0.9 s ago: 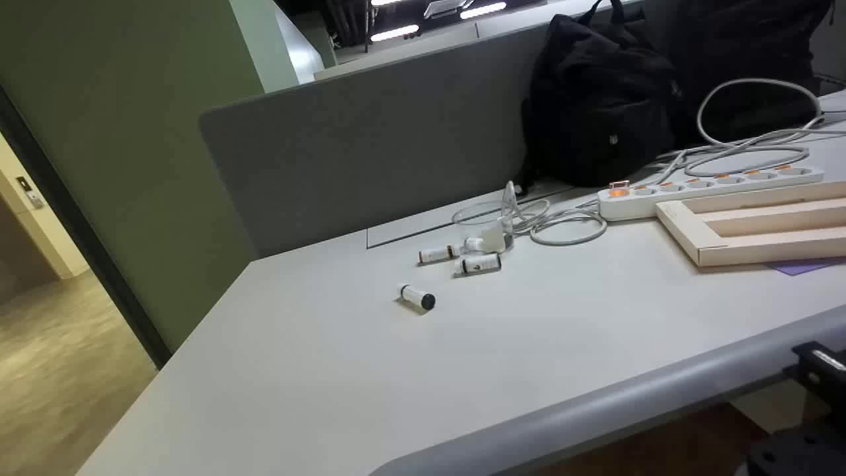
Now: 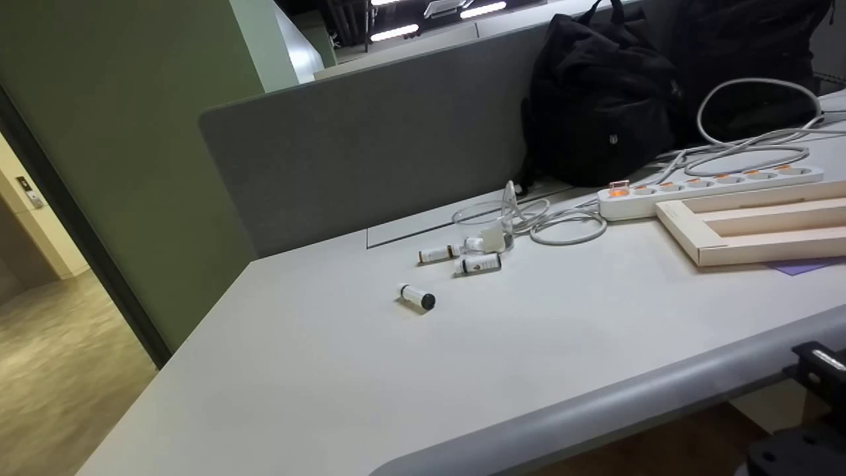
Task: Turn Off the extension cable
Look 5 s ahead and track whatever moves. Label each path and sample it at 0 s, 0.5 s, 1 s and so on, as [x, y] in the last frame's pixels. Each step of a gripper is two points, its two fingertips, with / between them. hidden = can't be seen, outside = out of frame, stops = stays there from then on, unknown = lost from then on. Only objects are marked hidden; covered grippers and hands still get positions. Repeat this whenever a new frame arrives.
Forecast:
black robot gripper: outside outside [682, 61]/[697, 59] [668, 87]/[678, 87] [653, 114]/[660, 115] [644, 139]/[649, 141] [636, 160]/[641, 162] [626, 174]/[631, 175] [616, 188]/[621, 189] [612, 193]/[617, 194] [612, 195]/[618, 194]

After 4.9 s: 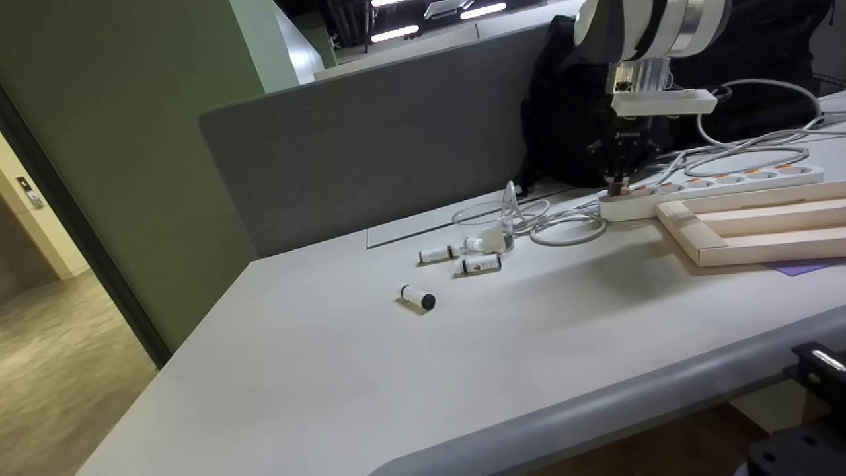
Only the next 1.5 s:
black robot gripper: [612, 194]/[617, 194] [612, 196]/[619, 194] [611, 198]/[617, 196] [581, 154]/[588, 151]

